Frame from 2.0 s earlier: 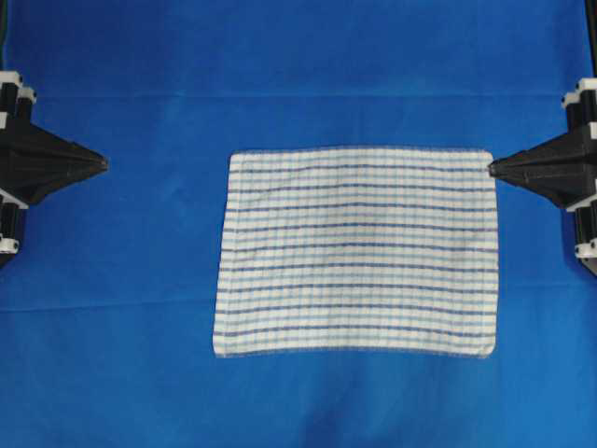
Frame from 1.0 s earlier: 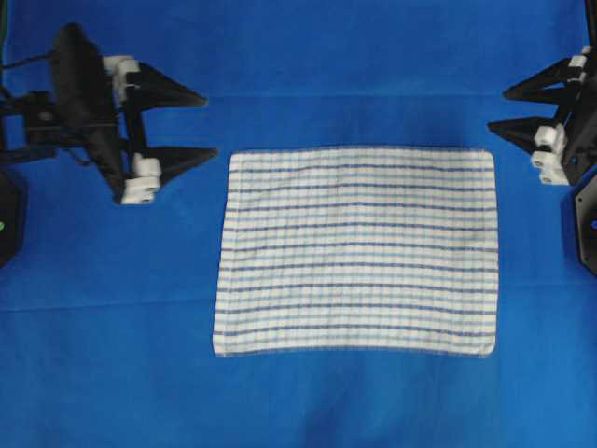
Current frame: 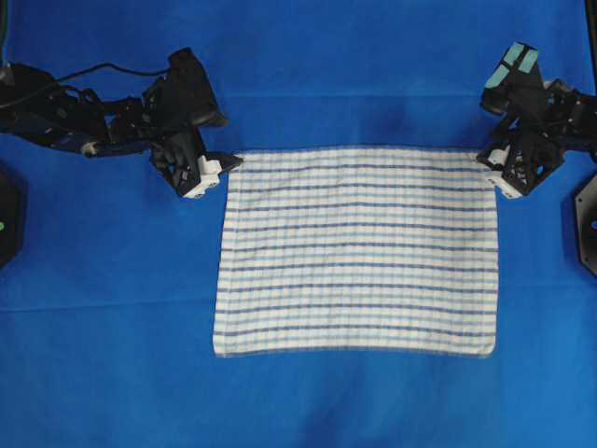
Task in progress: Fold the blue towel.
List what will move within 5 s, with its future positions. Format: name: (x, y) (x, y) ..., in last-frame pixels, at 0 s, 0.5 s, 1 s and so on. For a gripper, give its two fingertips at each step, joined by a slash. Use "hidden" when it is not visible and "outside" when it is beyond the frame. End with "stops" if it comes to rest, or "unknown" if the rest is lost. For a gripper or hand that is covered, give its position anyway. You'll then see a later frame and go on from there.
blue-striped white towel: (358, 250) (358, 249) (358, 245) (358, 246) (358, 263) (357, 284) (357, 293) stops
robot's left gripper: (228, 118)/(244, 163) (235, 150)/(237, 158) (231, 152)/(233, 158) (239, 141)/(240, 148) (232, 205)/(232, 212) (220, 281)/(219, 288) (219, 324)/(219, 332) (222, 314)/(219, 336) (225, 251)/(227, 302) (224, 216)/(229, 266) (221, 222)/(226, 269)
robot's right gripper: (476, 167)/(500, 128) (480, 155)/(489, 140) (479, 147)/(489, 132) (485, 137)/(495, 121) (479, 207)/(485, 191) (493, 286)/(495, 267) (489, 332)/(489, 312) (484, 338)/(485, 317) (481, 315)/(487, 263) (474, 257)/(489, 209) (474, 264)/(489, 217)

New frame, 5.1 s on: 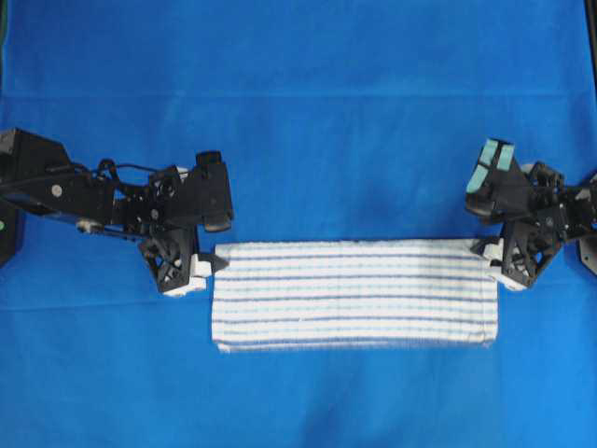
blue-striped white towel: (355, 294) (355, 295) (358, 287) (365, 267) (371, 248) (373, 222) (386, 224) (417, 224) (382, 231) (374, 228) (365, 227)
robot's left gripper: (220, 223)/(225, 268) (221, 251)/(221, 256) (217, 253)/(217, 259) (214, 256)/(214, 262) (251, 298)/(250, 304) (320, 340)/(320, 348) (395, 355)/(393, 362) (410, 343)/(409, 350) (331, 329)/(331, 336) (320, 326)/(319, 336) (322, 327)/(316, 383)
robot's right gripper: (473, 264)/(488, 217) (476, 256)/(480, 240) (480, 249)/(485, 233) (489, 236)/(493, 219) (469, 177)/(477, 160) (411, 104)/(421, 87) (391, 87)/(402, 70) (414, 97)/(424, 80) (336, 110)/(344, 94) (327, 114)/(335, 98) (315, 122)/(335, 77)

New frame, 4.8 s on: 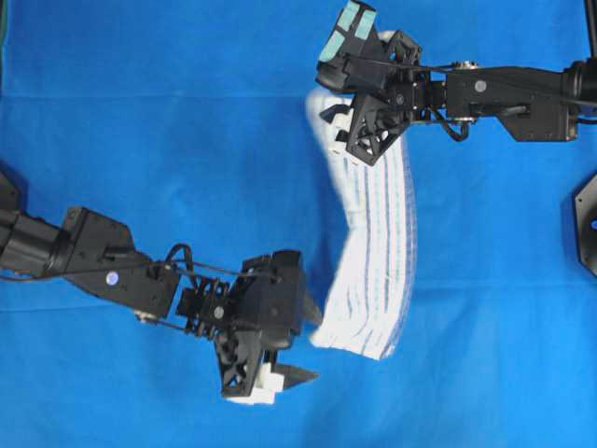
blue-striped white towel: (369, 227) (359, 227) (359, 227) (359, 227) (359, 227) (359, 227) (359, 227) (358, 225) (354, 220) (350, 219) (347, 222)
robot's left gripper: (325, 319)/(317, 380) (297, 315)/(290, 373) (249, 233)/(239, 295) (230, 189)/(222, 252) (277, 114)/(289, 172) (293, 70)/(316, 119) (309, 81)/(330, 122) (321, 102)/(324, 107) (315, 73)/(317, 78) (317, 62)/(319, 66) (310, 148)/(311, 153)
robot's right gripper: (317, 126)/(337, 81) (335, 124)/(355, 77) (417, 186)/(428, 130) (442, 200)/(448, 142) (423, 127)/(448, 76) (393, 110)/(422, 68) (383, 115)/(410, 76) (386, 111)/(394, 97) (381, 87)/(391, 73) (380, 76)/(389, 62) (385, 149)/(392, 134)

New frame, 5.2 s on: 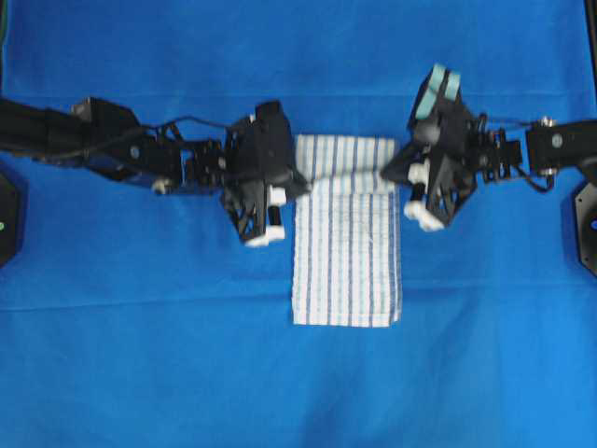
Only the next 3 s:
blue-striped white towel: (346, 231) (347, 247) (347, 253) stops
robot's left gripper: (311, 189)/(311, 194) (308, 264)/(308, 270) (309, 285)/(309, 291) (310, 284)/(309, 296) (299, 261)/(295, 317) (258, 229)/(247, 294) (169, 181)/(155, 253)
robot's right gripper: (384, 183)/(390, 167) (389, 264)/(392, 246) (389, 285)/(390, 267) (388, 297)/(389, 278) (392, 312)/(395, 258) (436, 267)/(438, 203) (508, 220)/(509, 150)

